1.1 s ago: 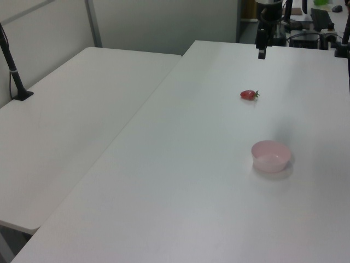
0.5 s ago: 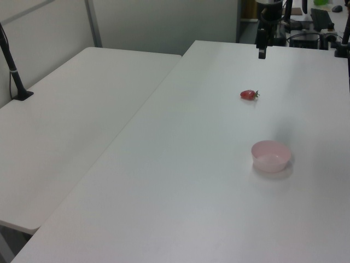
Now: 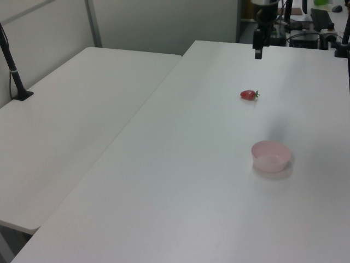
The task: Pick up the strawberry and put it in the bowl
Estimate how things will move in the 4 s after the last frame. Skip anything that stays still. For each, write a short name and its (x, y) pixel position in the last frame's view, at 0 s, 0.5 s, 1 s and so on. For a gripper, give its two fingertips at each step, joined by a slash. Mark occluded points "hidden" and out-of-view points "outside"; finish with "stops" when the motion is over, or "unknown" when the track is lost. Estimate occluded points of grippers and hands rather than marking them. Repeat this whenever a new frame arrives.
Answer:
red strawberry: (249, 95) (249, 95) (249, 95) (249, 95) (249, 94) (246, 84) (252, 85) (266, 116) (272, 147)
gripper: (265, 48)/(257, 59) (256, 57)/(249, 68) (248, 80)/(242, 90) (251, 88)/(247, 98) (252, 95)/(250, 101) (248, 83)/(247, 88) (247, 81)/(247, 87) (273, 124)/(278, 131) (271, 132)/(279, 148)

